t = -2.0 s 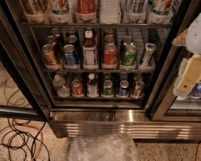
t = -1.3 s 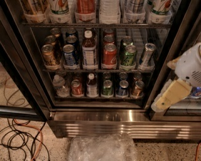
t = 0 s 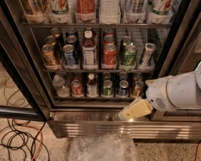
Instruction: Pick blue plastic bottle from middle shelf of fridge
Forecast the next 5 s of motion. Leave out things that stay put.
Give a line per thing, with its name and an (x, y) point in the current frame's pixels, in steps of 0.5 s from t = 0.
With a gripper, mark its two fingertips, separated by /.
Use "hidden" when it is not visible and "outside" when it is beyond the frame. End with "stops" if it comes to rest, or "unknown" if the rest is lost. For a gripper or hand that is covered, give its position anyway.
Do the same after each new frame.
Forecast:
robot gripper with yellow fingers: (120, 117)/(145, 82) (113, 110)/(140, 79) (105, 104)/(134, 76) (101, 98)/(132, 72) (102, 97)/(133, 72) (97, 93)/(128, 70) (98, 89)/(122, 70) (97, 85)/(116, 70) (90, 81)/(110, 66) (86, 79)/(106, 63) (83, 78)/(103, 60)

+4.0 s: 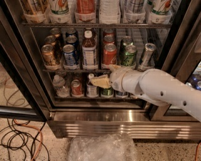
plastic bottle with blue label and white cap: (90, 50) (90, 50) (90, 50) (90, 50) (90, 50) (87, 50) (85, 49) (85, 49) (84, 45) (83, 45) (82, 51)
plastic bottle of brown drink: (90, 41) (90, 41) (90, 41) (90, 41) (90, 41) (83, 40) (78, 41) (78, 41) (76, 41) stops
blue soda can: (74, 46) (74, 46) (74, 46) (74, 46) (74, 46) (72, 45) (68, 46) stops
robot gripper with yellow fingers: (90, 81)/(110, 66) (86, 79)/(106, 63) (83, 78)/(103, 60) (79, 75)/(100, 56) (77, 68)/(97, 51) (73, 62)/(94, 45) (76, 55)/(93, 44) (76, 55)/(93, 44) (76, 51)/(90, 40) (75, 52)/(89, 40) (75, 58)/(88, 44)

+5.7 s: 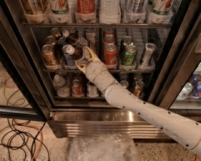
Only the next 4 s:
plastic bottle with blue label and white cap: (82, 56) (81, 56) (80, 53) (80, 50) (83, 47) (84, 47) (86, 47) (88, 51) (95, 54)
robot gripper with yellow fingers: (75, 62)/(86, 47) (74, 61)/(85, 46) (74, 58)/(85, 43) (75, 56)/(86, 41) (76, 53)/(89, 39) (76, 53)/(90, 39) (78, 52)/(92, 39) (77, 54)/(95, 46) (84, 55)/(103, 50)

